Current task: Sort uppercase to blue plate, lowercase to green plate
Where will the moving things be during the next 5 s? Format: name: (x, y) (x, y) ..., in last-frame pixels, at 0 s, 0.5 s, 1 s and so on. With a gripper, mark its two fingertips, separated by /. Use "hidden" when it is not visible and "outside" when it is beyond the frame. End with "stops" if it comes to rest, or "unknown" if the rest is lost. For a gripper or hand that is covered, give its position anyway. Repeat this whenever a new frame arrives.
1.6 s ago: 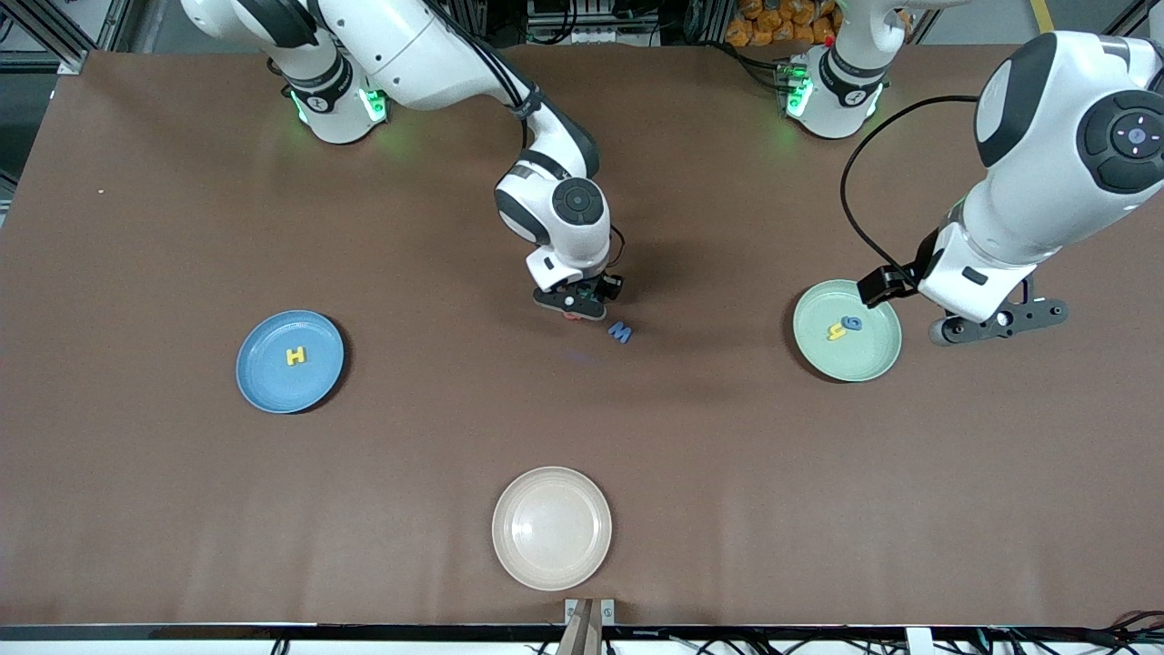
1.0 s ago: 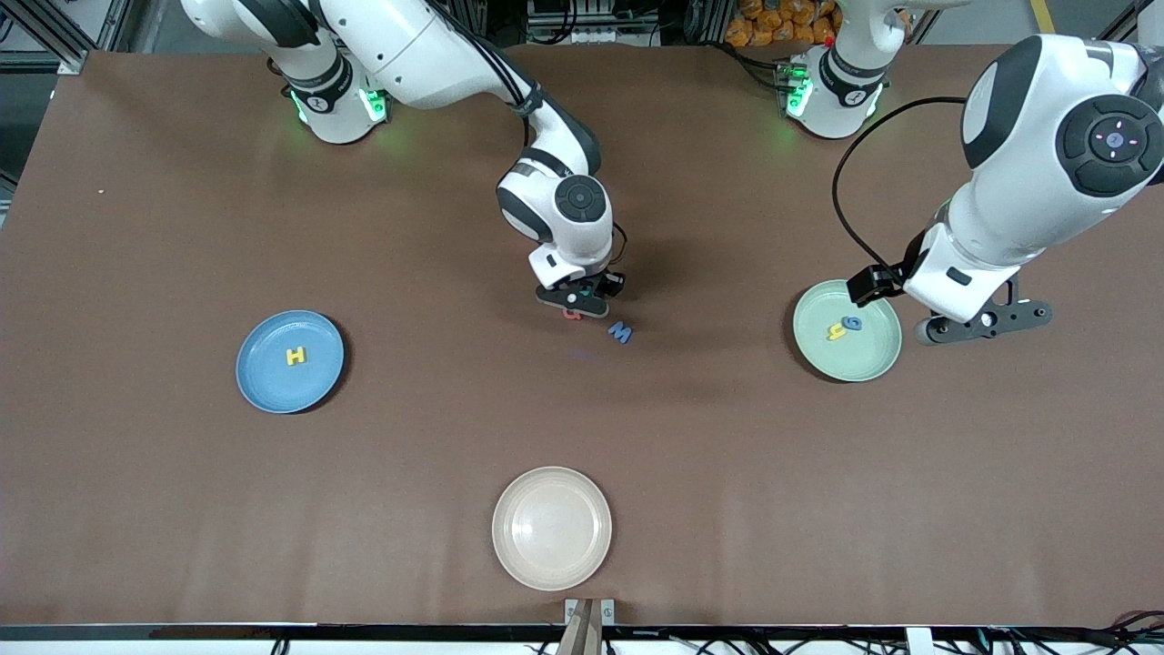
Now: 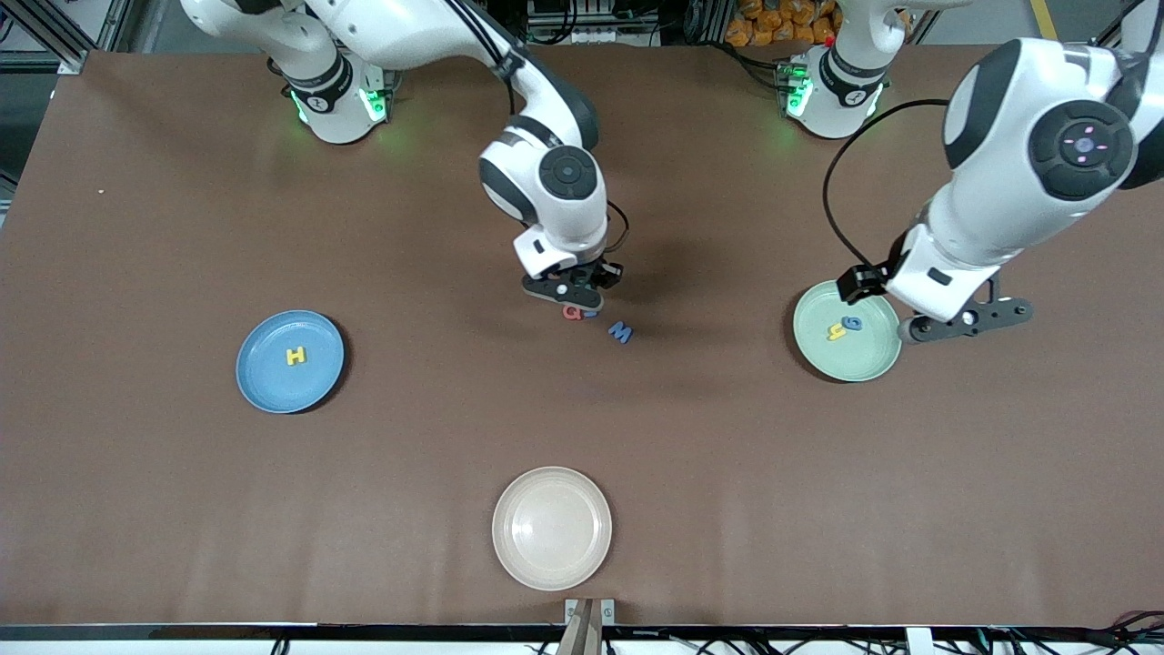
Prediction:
robot's left gripper: (852, 299)/(910, 288) (760, 292)/(809, 271) (681, 286)/(723, 260) (648, 290)/(687, 265) (623, 294)/(658, 266) (596, 292)/(627, 262) (595, 298)/(632, 278) (586, 300)/(614, 286) (586, 303)/(615, 291) (582, 307)/(612, 296) (580, 311)/(609, 299)
robot's right gripper: (574, 284)/(592, 289) (460, 295)/(482, 301) (277, 332)/(298, 336) (246, 357)/(265, 360) (252, 365)/(270, 369) (245, 370)/(269, 374) (222, 377)/(258, 383) (207, 361)/(245, 365) (191, 350)/(232, 354) (176, 340)/(218, 344) (164, 344)/(206, 348)

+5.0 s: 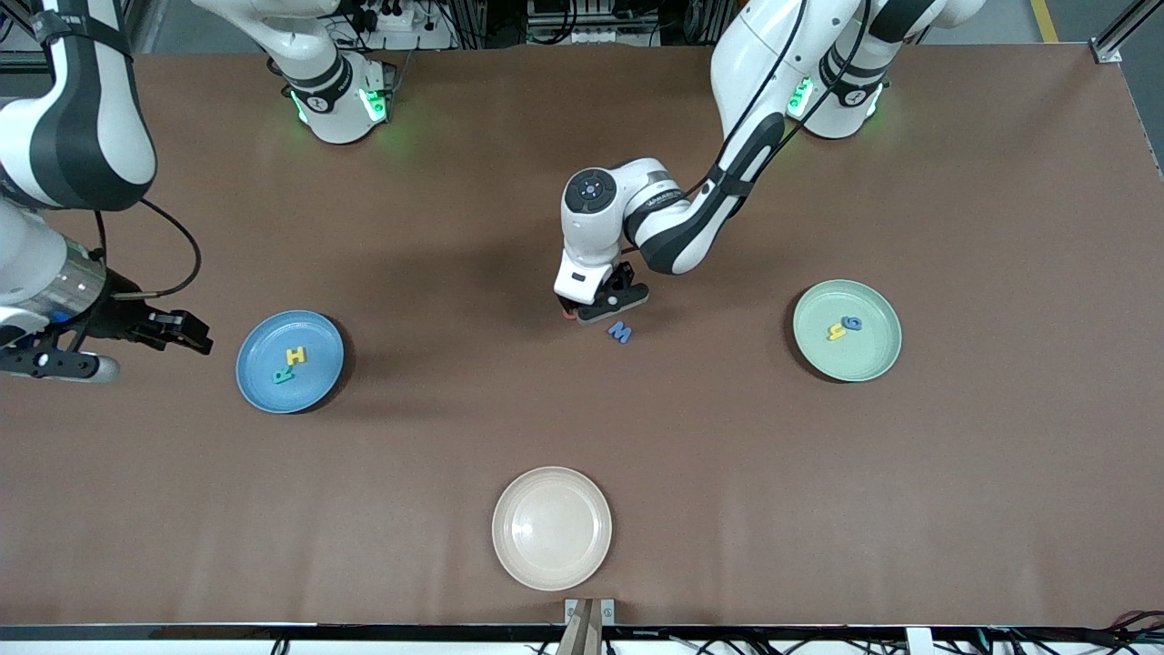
robot's right gripper: (165, 344)/(207, 347) (130, 331)/(176, 335) (85, 309)/(151, 315) (86, 294)/(153, 299) stops

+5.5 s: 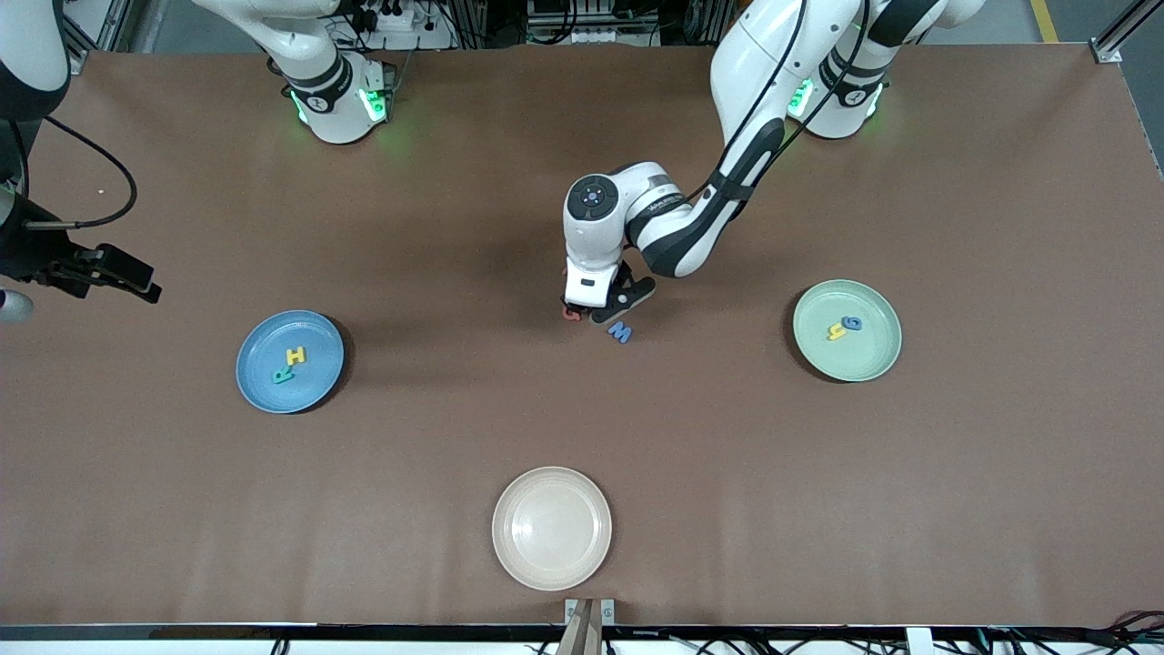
robot's left gripper: (588, 310)/(603, 300) (590, 309)/(601, 302) (596, 308)/(607, 301) (649, 308)/(662, 304) (757, 305)/(771, 304) (840, 309)/(855, 309) (849, 323)/(864, 323) (849, 334)/(894, 333) (867, 315)/(921, 310) (860, 310)/(916, 304) (801, 285)/(854, 279)
robot's right gripper: (89, 292)/(155, 296) (88, 282)/(154, 287) (79, 268)/(147, 272) (102, 269)/(170, 271) (105, 261)/(173, 262) (105, 258)/(173, 260) (129, 260)/(197, 259) (135, 262)/(203, 260) (107, 261)/(176, 262) (93, 260)/(164, 261) (90, 260)/(161, 261)

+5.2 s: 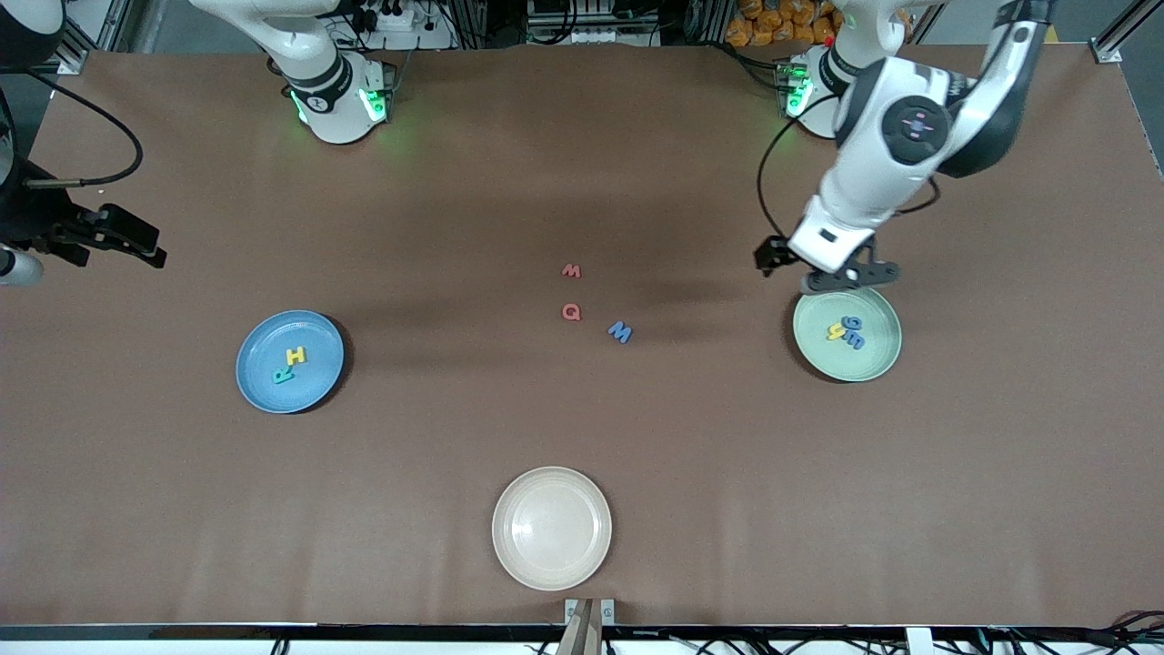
robot's left gripper: (765, 273)/(818, 266) (664, 237)/(714, 226) (604, 233)/(645, 211) (582, 271)/(616, 242) (589, 296)/(617, 262) (570, 294)/(591, 256) (569, 295)/(579, 254) (565, 288)/(574, 249) (562, 280)/(571, 246) (565, 280)/(572, 251) (565, 278)/(571, 257)
robot's right gripper: (90, 260)/(161, 261) (90, 259)/(161, 261) (114, 264)/(183, 265) (201, 283)/(268, 282) (299, 296)/(361, 297) (335, 301)/(393, 304) (354, 305)/(409, 307) (377, 312)/(430, 314) (378, 313)/(430, 315) (379, 314)/(429, 316) (392, 315)/(434, 315)

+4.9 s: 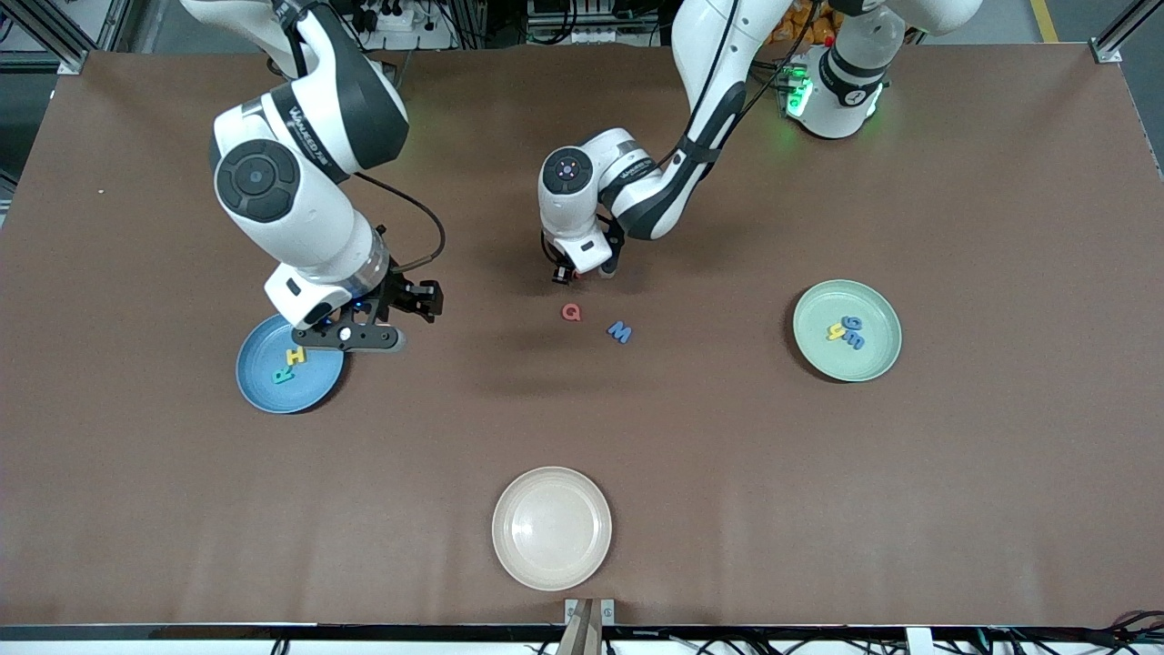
red lowercase letter w: (571, 271) (571, 271) (571, 271) (571, 271) hidden hidden hidden hidden hidden hidden (844, 348)
robot's left gripper: (565, 278)/(571, 256) (566, 278)/(571, 258) (567, 276)/(570, 265) (567, 276)/(570, 265) (570, 274)/(575, 263) (587, 267)/(595, 257) (663, 281)/(675, 271) (823, 305)/(837, 298) (861, 322)/(874, 317) (847, 330)/(860, 325) (855, 343)/(893, 327)
robot's right gripper: (386, 315)/(429, 316) (407, 312)/(450, 311) (409, 312)/(452, 311) (409, 313)/(452, 312) (408, 313)/(451, 312) (421, 313)/(463, 312) (487, 311)/(530, 311) (530, 311)/(575, 305) (548, 309)/(589, 300) (555, 311)/(592, 301) (561, 313)/(591, 304)

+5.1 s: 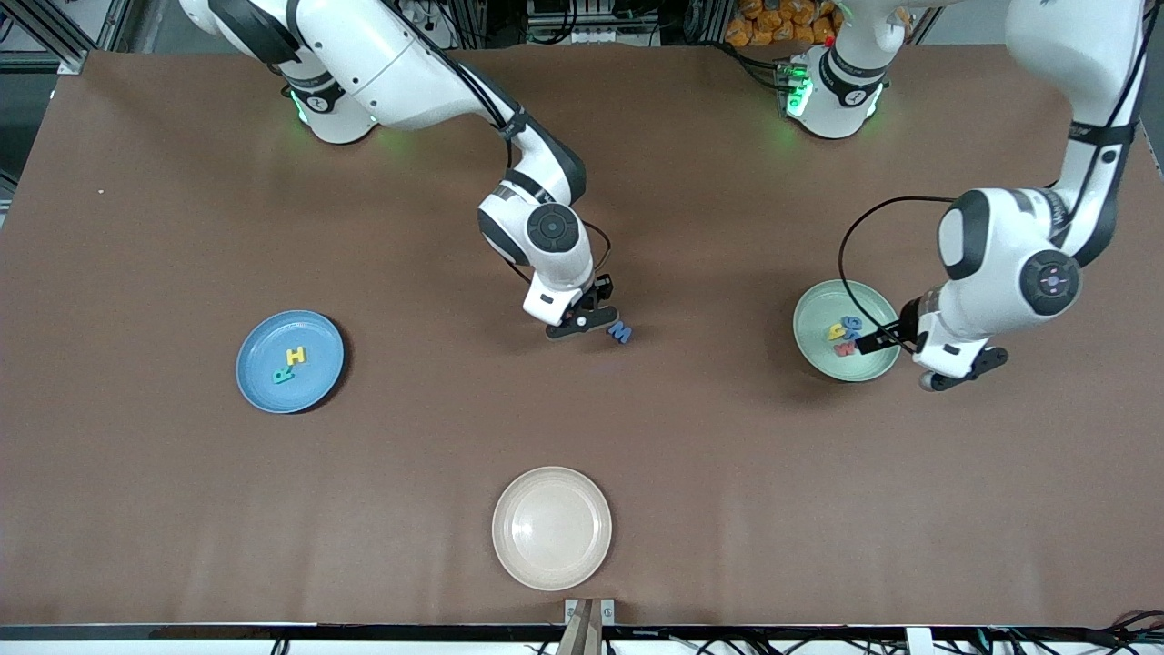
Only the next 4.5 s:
robot's left gripper: (861, 345)/(900, 328) (914, 346)/(966, 328) (977, 332)/(1040, 321) (1005, 322)/(1074, 310) (1010, 320)/(1080, 310) (993, 319)/(1064, 310) (1026, 314)/(1099, 303) (1029, 293)/(1105, 283) (1011, 291)/(1087, 283) (1010, 291)/(1086, 284)
robot's right gripper: (562, 314)/(591, 305) (568, 314)/(585, 309) (526, 322)/(544, 318) (371, 320)/(391, 316) (287, 327)/(306, 324) (284, 343)/(303, 340) (264, 352)/(311, 344) (299, 347)/(351, 343) (405, 336)/(459, 325) (514, 336)/(560, 315)

